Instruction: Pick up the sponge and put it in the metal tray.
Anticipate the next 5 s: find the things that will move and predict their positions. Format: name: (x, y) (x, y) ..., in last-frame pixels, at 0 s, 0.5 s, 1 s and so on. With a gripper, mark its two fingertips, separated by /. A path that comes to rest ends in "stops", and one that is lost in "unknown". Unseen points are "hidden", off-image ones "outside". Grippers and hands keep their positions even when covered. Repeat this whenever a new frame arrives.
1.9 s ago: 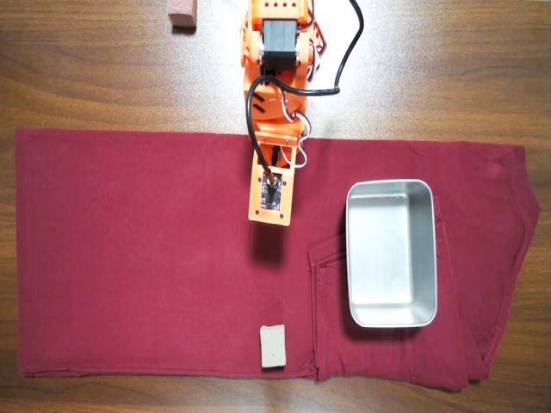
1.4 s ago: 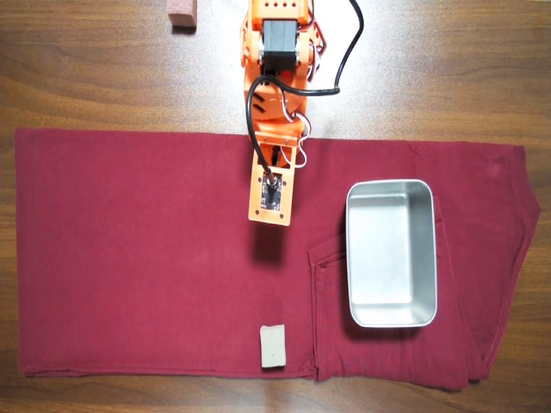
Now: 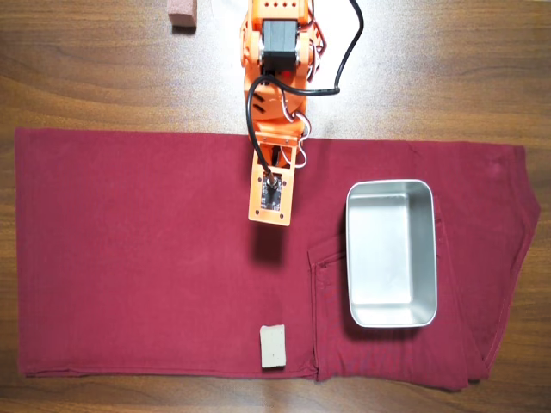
beige sponge: (273, 346) (273, 346) (273, 346) (273, 346) (273, 346) hidden hidden hidden hidden (348, 342) (358, 304)
orange gripper: (267, 207)/(274, 208) (267, 207)/(274, 208) (267, 207)/(274, 208) (261, 225)/(287, 225) (247, 284)/(303, 285) (242, 341)/(299, 348) (251, 344)/(305, 350) (256, 346)/(294, 349) (286, 351)/(311, 349) (338, 341)/(374, 328) (358, 296)/(414, 272)

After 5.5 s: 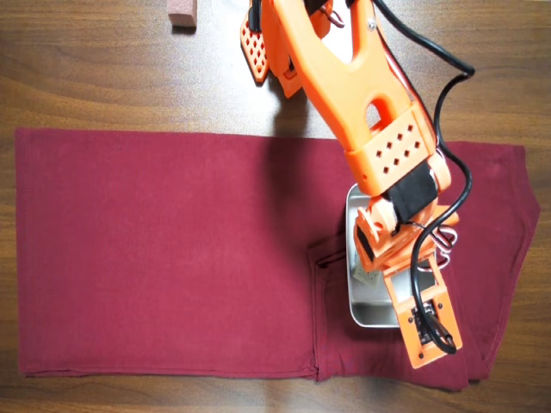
orange gripper: (378, 250)/(454, 217) (336, 250)/(382, 232) (294, 250)/(310, 247) (277, 220)/(284, 220) (271, 209)/(278, 210) stops

